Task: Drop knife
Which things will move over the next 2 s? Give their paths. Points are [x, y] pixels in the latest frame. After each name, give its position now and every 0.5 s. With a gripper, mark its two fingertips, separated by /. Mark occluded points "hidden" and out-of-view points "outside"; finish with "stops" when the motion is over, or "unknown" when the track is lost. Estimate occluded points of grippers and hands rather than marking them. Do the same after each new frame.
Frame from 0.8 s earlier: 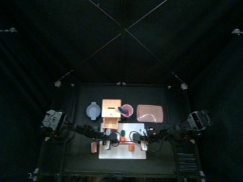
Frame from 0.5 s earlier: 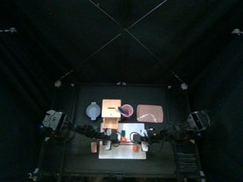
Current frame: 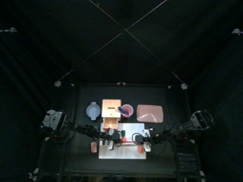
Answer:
red knife: [131, 142] [135, 143] [139, 143] [143, 139] [144, 136]
orange carrot piece: [141, 149] [155, 154] [167, 162] [171, 166] [168, 166]
robot's left gripper: [122, 142]/[122, 145] [131, 142]/[130, 146] [131, 134]/[130, 143] [127, 129]/[126, 138] [125, 130]/[124, 139]
robot's right gripper: [138, 142]/[138, 142] [147, 144]/[147, 143] [148, 147]/[148, 146] [151, 144]/[151, 143] [147, 144]/[148, 143]

